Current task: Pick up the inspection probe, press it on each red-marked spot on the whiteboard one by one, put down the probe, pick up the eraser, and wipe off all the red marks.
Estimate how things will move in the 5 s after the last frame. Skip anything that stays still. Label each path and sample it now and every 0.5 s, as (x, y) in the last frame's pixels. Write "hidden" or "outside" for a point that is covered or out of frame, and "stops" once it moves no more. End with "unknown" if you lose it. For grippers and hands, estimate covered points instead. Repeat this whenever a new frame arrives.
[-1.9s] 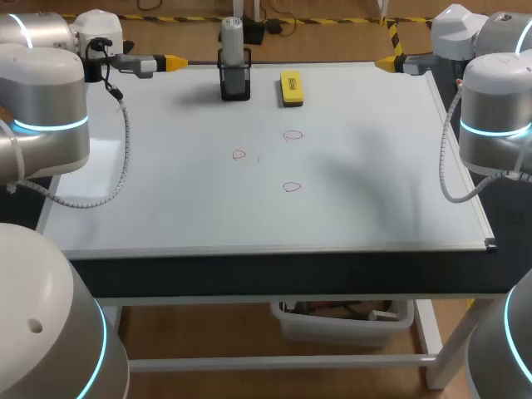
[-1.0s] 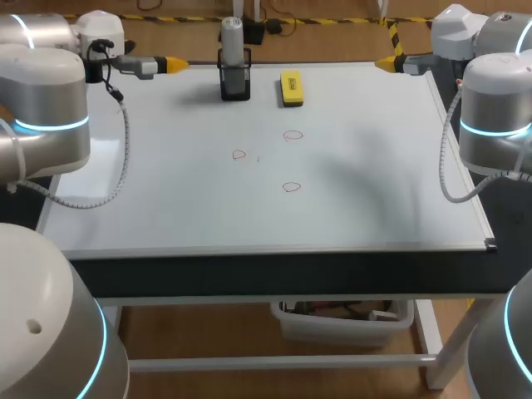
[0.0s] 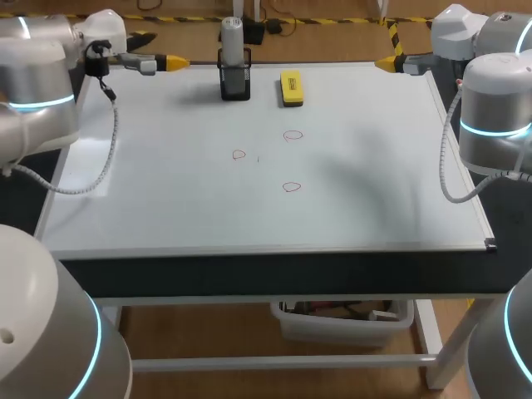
grey cylindrical inspection probe: (234, 56) (234, 56) (234, 56) (234, 56) (234, 56) (234, 56) (234, 56) (234, 56) (234, 55) (234, 53) (232, 43)
robot's left gripper: (170, 47) (180, 42) (193, 34) (209, 32) (224, 36) (237, 39) (245, 38) (246, 37) (244, 37) (244, 33) (242, 23)

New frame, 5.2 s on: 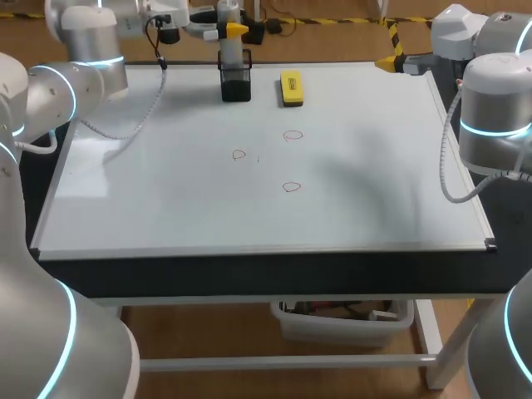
grey cylindrical inspection probe: (231, 40) (229, 26) (226, 16) (208, 13) (182, 19) (160, 30) (147, 43) (143, 54) (143, 59) stops
robot's left gripper: (241, 18) (240, 4) outside outside outside (169, 8) (155, 22) (151, 34) (150, 38) stops

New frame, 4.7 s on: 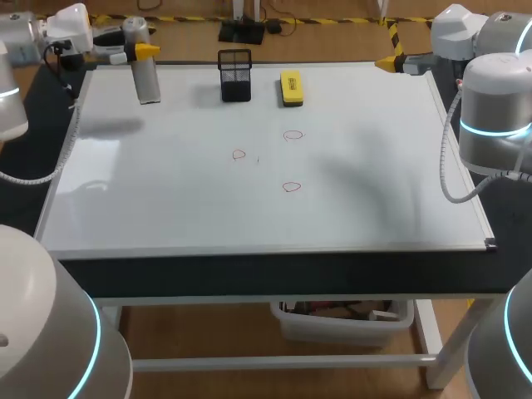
robot's right gripper: (403, 45) (401, 51) (399, 48) (395, 41) (383, 37) (367, 39) (350, 47) (344, 52) (344, 51) (333, 50) (324, 56)

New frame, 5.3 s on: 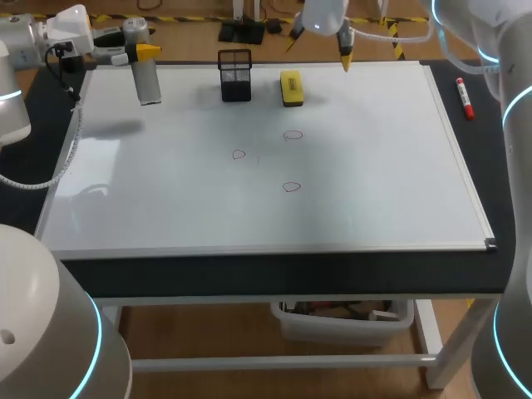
yellow whiteboard eraser: (292, 88) (292, 88) (292, 88) (292, 88) (292, 88) (292, 88) (292, 88) (292, 88) (292, 88) (294, 87) (295, 78)
robot's right gripper: (318, 60) (310, 69) (300, 77) (295, 83) (294, 87) (293, 86) (294, 87) (295, 87) (295, 87) (296, 86) (296, 74)

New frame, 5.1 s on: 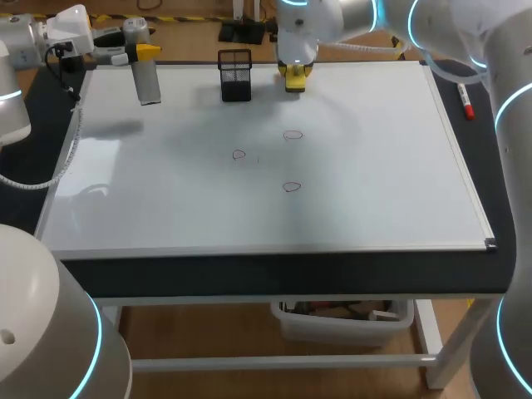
yellow whiteboard eraser: (295, 76) (299, 69) (309, 72) (320, 75) (331, 79) (347, 86) (362, 89) (376, 93) (387, 98) (392, 101) (392, 101)
robot's right gripper: (296, 72) (301, 66) (310, 70) (322, 76) (334, 78) (350, 85) (367, 86) (382, 92) (394, 98) stops

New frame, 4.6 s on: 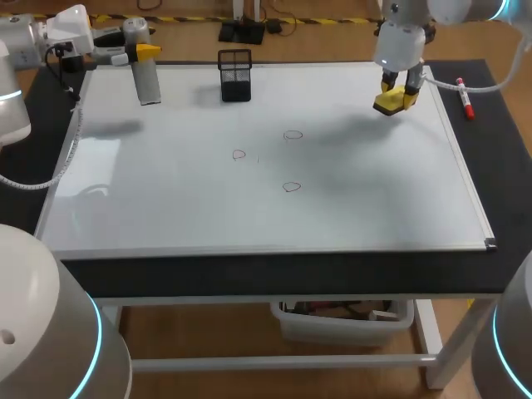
grey cylindrical inspection probe: (143, 61) (144, 61) (154, 67) (170, 77) (188, 88) (207, 99) (221, 107) (228, 111) (230, 113) (231, 115) (233, 116)
robot's left gripper: (150, 39) (150, 39) (161, 45) (180, 55) (197, 72) (218, 82) (235, 89) (239, 90) (242, 95) (245, 98) (245, 98)

